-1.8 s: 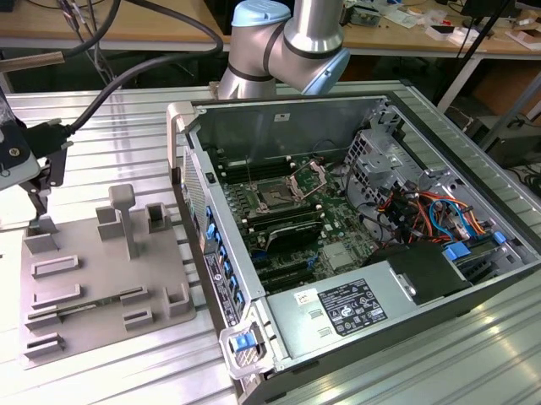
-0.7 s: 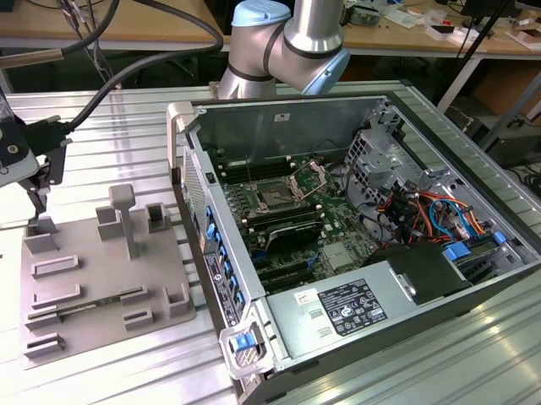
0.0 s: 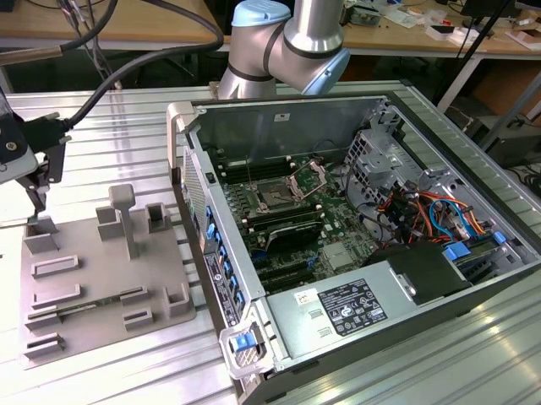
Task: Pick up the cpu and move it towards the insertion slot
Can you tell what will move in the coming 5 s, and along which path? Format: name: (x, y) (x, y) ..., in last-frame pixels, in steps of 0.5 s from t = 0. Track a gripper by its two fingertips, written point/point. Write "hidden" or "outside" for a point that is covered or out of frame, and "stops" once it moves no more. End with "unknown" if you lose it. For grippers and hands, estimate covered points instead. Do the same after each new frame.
square silver CPU chip: (11, 210) (9, 207) (8, 205) (8, 203) (6, 202) (5, 200) (4, 198) (3, 195) (1, 192) (0, 188) (0, 186)
gripper: (45, 212)/outside (42, 207)/outside (41, 206)/outside (41, 205)/outside (40, 204)/outside (40, 202)/outside (39, 201)/outside (37, 198)/outside (36, 196)/outside (34, 192)/outside (32, 188)/outside

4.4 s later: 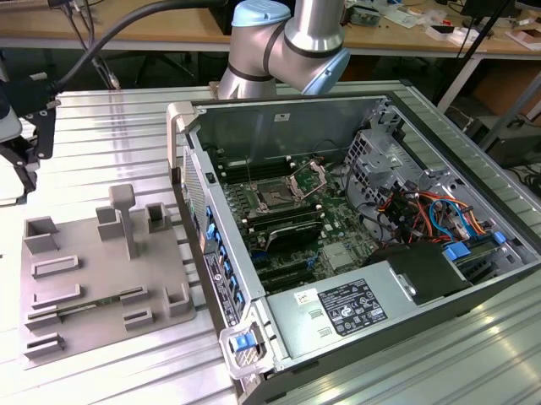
square silver CPU chip: (0, 189) (0, 186) (0, 183) (0, 181) (0, 178) (0, 176) (0, 175) (0, 174) (0, 172) (0, 169) (0, 168)
gripper: (34, 192)/outside (32, 188)/outside (31, 186)/outside (30, 183)/outside (28, 181)/outside (28, 179)/outside (27, 178)/outside (27, 177)/outside (26, 175)/outside stops

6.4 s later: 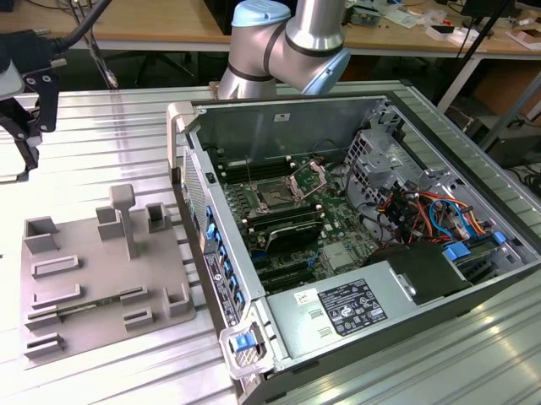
square silver CPU chip: (0, 165) (5, 165) (10, 164) (16, 164) (21, 163) (26, 162) (32, 162) (37, 161) (44, 161) (50, 160) (56, 159)
gripper: (35, 170)/outside (41, 169)/outside (47, 168)/outside (53, 168)/outside (58, 167)/(3, 175) (62, 166)/(7, 174) (68, 166)/(13, 173) (72, 165)/(19, 173) (78, 164)/(25, 172) (84, 164)/(32, 171) (90, 163)/(38, 170)

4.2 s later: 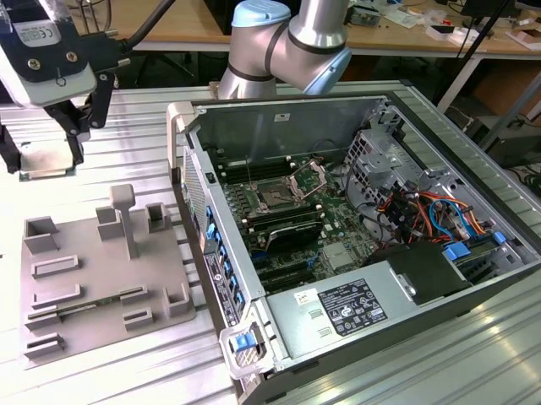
square silver CPU chip: (46, 160) (52, 160) (59, 159) (68, 158) (76, 157) (85, 156) (93, 155) (100, 154) (107, 153) (114, 152) (120, 151)
gripper: (81, 164)/(28, 172) (86, 163)/(34, 171) (93, 162)/(42, 170) (99, 161)/(48, 169) (104, 161)/(54, 168) (113, 160)/(63, 167) (122, 159)/(74, 166) (128, 158)/(80, 165) (135, 157)/(88, 164) (142, 156)/(95, 163) (147, 155)/(101, 162)

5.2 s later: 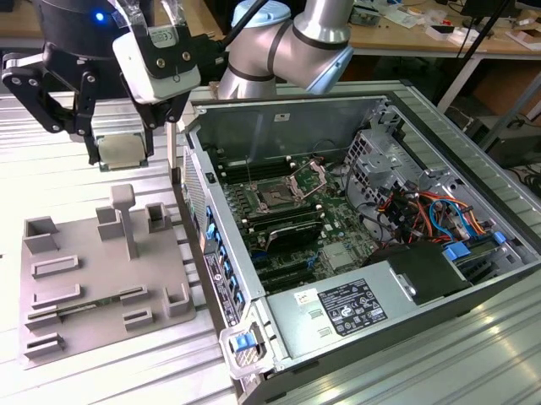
square silver CPU chip: (122, 151) (125, 151) (130, 151) (134, 150) (139, 150) (144, 149) (147, 149) (152, 149) (156, 148) (161, 148) (166, 147)
gripper: (148, 155)/(102, 162) (152, 155)/(106, 161) (155, 154)/(110, 161) (159, 154)/(114, 160) (165, 153)/(120, 159) (169, 152)/(125, 159) (173, 152)/(129, 158) (177, 151)/(133, 158) (181, 151)/(138, 157) (184, 151)/(142, 157) (190, 150)/(147, 156)

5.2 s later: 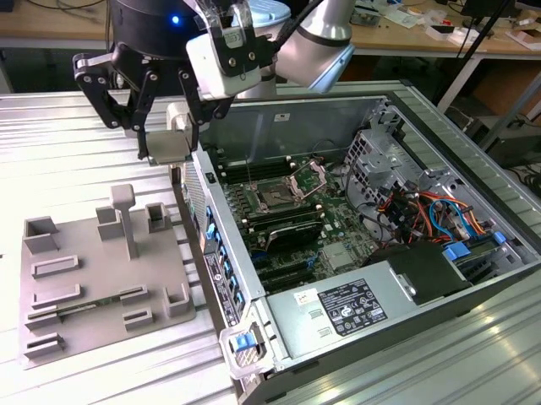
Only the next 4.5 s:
square silver CPU chip: (168, 147) (175, 146) (180, 146) (185, 145) (190, 145) (194, 144) (200, 144) (205, 143) (209, 142) (215, 142)
gripper: (192, 150)/(150, 156) (197, 149)/(156, 155) (202, 148)/(161, 154) (206, 148)/(166, 154) (211, 147)/(171, 153) (215, 147)/(176, 152) (219, 146)/(180, 152) (225, 145)/(186, 151) (228, 145)/(190, 150) (234, 144)/(196, 150)

